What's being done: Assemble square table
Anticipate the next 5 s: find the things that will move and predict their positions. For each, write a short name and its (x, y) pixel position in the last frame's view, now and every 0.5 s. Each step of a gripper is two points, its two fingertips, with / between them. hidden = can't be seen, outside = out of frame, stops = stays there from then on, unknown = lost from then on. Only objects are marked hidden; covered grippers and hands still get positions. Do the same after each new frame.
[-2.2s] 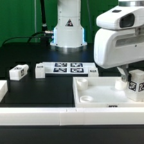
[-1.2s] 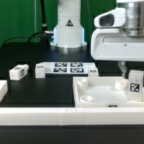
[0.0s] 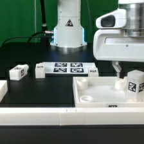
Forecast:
gripper: (125, 78)/outside (125, 80)/outside (130, 81)/outside (133, 80)/(143, 78) (130, 79)/(143, 79) (131, 78)/(143, 80) (124, 77)/outside (121, 80)/outside (125, 82)/outside (127, 83)/outside (132, 81)/(140, 78)

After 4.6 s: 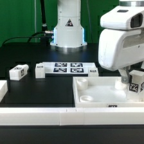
white square tabletop: (110, 93) (109, 93) (110, 93) (107, 93) (104, 93) stops
white table leg with tags: (136, 86) (135, 86) (136, 86) (132, 86) (129, 86) stops
gripper: (128, 83)/(143, 77) (131, 81)/(140, 78) (130, 80)/(143, 79) (127, 79)/(140, 80) (120, 78)/(143, 82) (110, 60)/(138, 62) (104, 59)/(131, 59) (89, 62)/(112, 62) (86, 64)/(109, 63) (86, 64)/(108, 63) (85, 65)/(107, 64)

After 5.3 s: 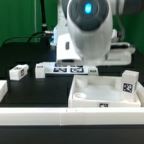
white table leg with tags: (93, 73) (93, 73) (93, 73) (93, 73) (92, 71) (91, 59) (90, 60) (89, 59) (86, 61) (82, 64) (81, 66)
gripper: (84, 66)/(105, 65) (81, 71)/(102, 71) (82, 75)/(103, 75) (83, 76)/(102, 76) (88, 75)/(97, 75) (87, 55)/(97, 55) (87, 59)/(97, 58) (84, 54)/(95, 53) (80, 57)/(92, 56) (75, 55)/(88, 54) (74, 56)/(87, 56)

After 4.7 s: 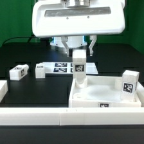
white table leg with tags: (79, 66) (81, 66) (77, 70) (81, 75) (81, 78) (81, 81) (81, 82) (80, 83) stops
gripper: (73, 56)/(86, 55) (75, 55)/(88, 55) (71, 57)/(85, 57) (74, 62)/(87, 63) (76, 66)/(88, 66) (75, 69)/(88, 69) (72, 71)/(90, 72) (69, 67)/(97, 67) (65, 61)/(96, 61) (66, 67)/(97, 66) (70, 72)/(99, 69)

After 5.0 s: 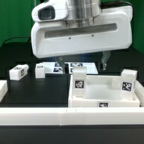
white table leg with tags: (128, 85) (128, 85) (129, 84) (130, 84) (131, 83) stops
white table leg with tags: (79, 83) (79, 83) (80, 83) (80, 83) (81, 83) (85, 84) stops
gripper: (70, 72)/(99, 69) (65, 75)/(94, 72) (69, 76)/(86, 74) (71, 76)/(84, 75) (74, 74)/(85, 76) (79, 74)/(85, 77) (77, 73)/(89, 78) (75, 73)/(99, 77) (70, 77)/(99, 75) (73, 77)/(98, 75) (79, 76)/(92, 76)

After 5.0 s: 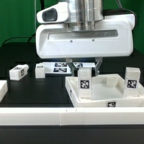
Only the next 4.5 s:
gripper: (79, 76)/(92, 76) (79, 75)/(89, 77) (81, 75)/(88, 78) (74, 74)/(96, 79) (73, 76)/(102, 76) (73, 79)/(100, 75) (80, 78)/(92, 76) (80, 77)/(93, 77) (81, 76)/(92, 78) (81, 76)/(92, 79)

